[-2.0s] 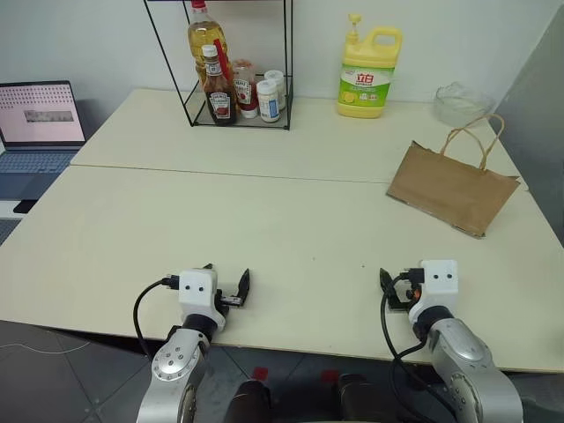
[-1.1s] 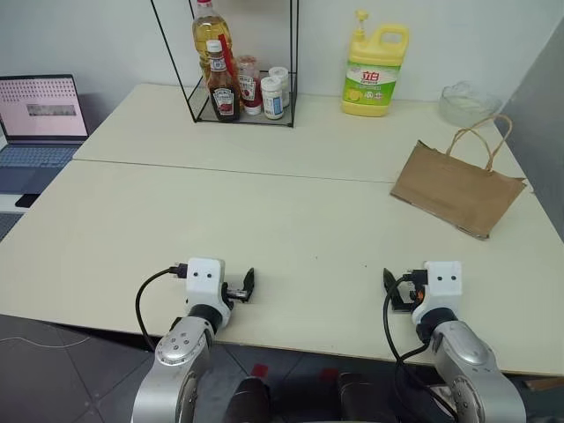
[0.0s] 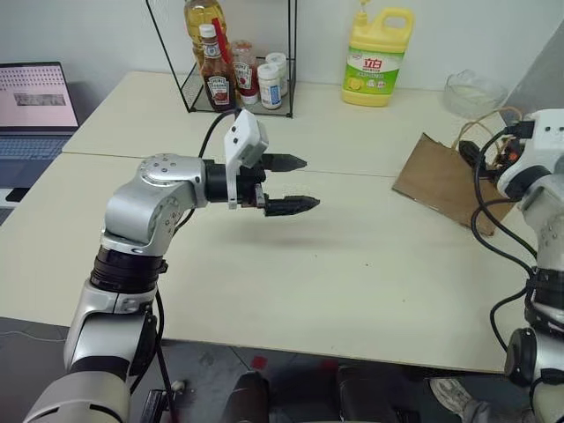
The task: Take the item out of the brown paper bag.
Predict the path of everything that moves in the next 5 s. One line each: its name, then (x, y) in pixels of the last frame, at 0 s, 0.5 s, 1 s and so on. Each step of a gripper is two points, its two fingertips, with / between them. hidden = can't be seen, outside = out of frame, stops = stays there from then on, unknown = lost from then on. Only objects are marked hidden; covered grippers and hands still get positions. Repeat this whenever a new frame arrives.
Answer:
brown paper bag: (457, 180) (457, 180) (453, 178) (443, 173) (370, 171) (308, 177) (281, 182) (271, 190) (274, 194) stops
left gripper: (308, 164)/(320, 202) (310, 157)/(321, 197) (308, 156)/(320, 195) (301, 161)/(317, 198) (255, 175)/(280, 205) (207, 184)/(243, 206) (198, 186)/(235, 208) (191, 187)/(228, 210) (184, 163)/(219, 187) (185, 119)/(216, 144) (223, 102)/(249, 139)
right gripper: (460, 142)/(498, 137) (440, 139)/(457, 137) (434, 137)/(439, 136) (430, 133)/(434, 131) (349, 133)/(352, 131) (279, 143)/(283, 141) (251, 146)/(254, 144) (247, 155)/(259, 148) (273, 174)/(301, 155) (327, 197)/(352, 174) (359, 207)/(365, 202)

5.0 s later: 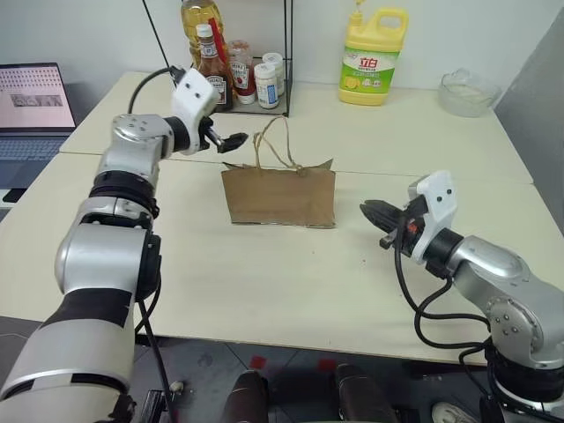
brown paper bag: (279, 193) (275, 205) (273, 225) (273, 240) (274, 246) (277, 246) (277, 245) (277, 242) (277, 236) (273, 235) (270, 234)
left gripper: (220, 99)/(248, 136) (254, 150)/(262, 184) (275, 193)/(268, 229) (284, 213)/(273, 252) (287, 236)/(271, 277) (289, 253)/(268, 296) (291, 263)/(278, 295) (286, 258)/(284, 264) (293, 251)/(290, 256) stops
right gripper: (360, 206)/(365, 201) (358, 222)/(363, 217) (349, 250)/(366, 224) (349, 264)/(368, 231) (349, 276)/(365, 240) (348, 295)/(359, 255) (348, 309)/(354, 266) (350, 343)/(341, 293) (324, 334)/(313, 292) (306, 324)/(298, 291) (289, 315)/(283, 291)

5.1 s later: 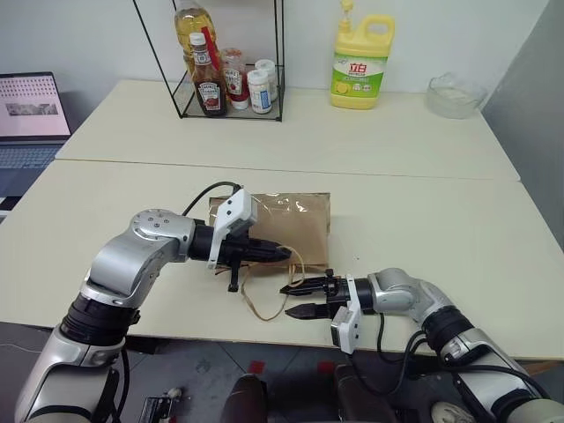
brown paper bag: (269, 234) (267, 231) (273, 228) (279, 224) (282, 226) (279, 225) (281, 224) (285, 224) (285, 226) (289, 223) (288, 217)
orange soda bottle: hidden hidden hidden (281, 230) (285, 230) (283, 230) (285, 228) (282, 228) (284, 229) (289, 228) (301, 221)
left gripper: (292, 252)/(290, 256) (292, 251)/(290, 254) (290, 221)/(289, 225) (288, 158)/(287, 162) (290, 158)/(289, 161) (289, 157)/(287, 161) (289, 153)/(287, 158) (289, 157)/(288, 161) (291, 157)/(290, 160) (294, 156)/(293, 160) (288, 150)/(287, 154)
right gripper: (285, 312)/(279, 291) (273, 290)/(271, 283) (274, 284)/(273, 281) (284, 289)/(283, 281) (319, 291)/(320, 260) (307, 233)/(316, 212) (257, 231)/(261, 224) (288, 232)/(292, 218) (294, 244)/(296, 214) (298, 242)/(299, 216) (310, 242)/(316, 205)

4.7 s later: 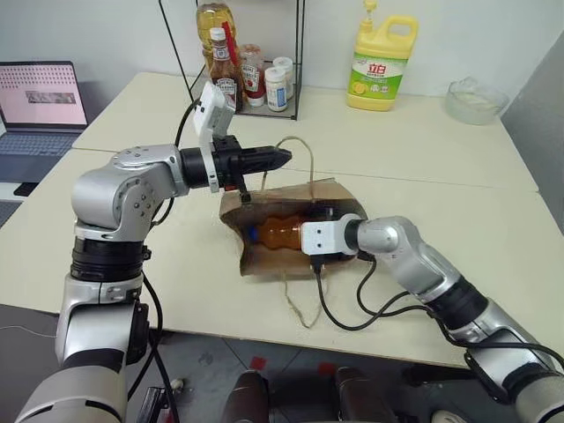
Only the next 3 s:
brown paper bag: (292, 227) (285, 211) (289, 211) (287, 208) (282, 202) (281, 196) (285, 197)
orange soda bottle: (295, 234) (304, 212) (383, 194) (408, 214) (420, 227) stops
left gripper: (293, 154)/(291, 158) (285, 147)/(285, 152) (285, 152)/(284, 156) (282, 150)/(280, 154) (247, 136)/(259, 145) (188, 173)/(222, 186) (174, 259)/(211, 265)
right gripper: (305, 249)/(306, 219) (313, 237)/(323, 196) (378, 216)/(397, 179) (399, 228)/(421, 196) (400, 229)/(427, 202) (381, 235)/(417, 217) (380, 256)/(420, 247)

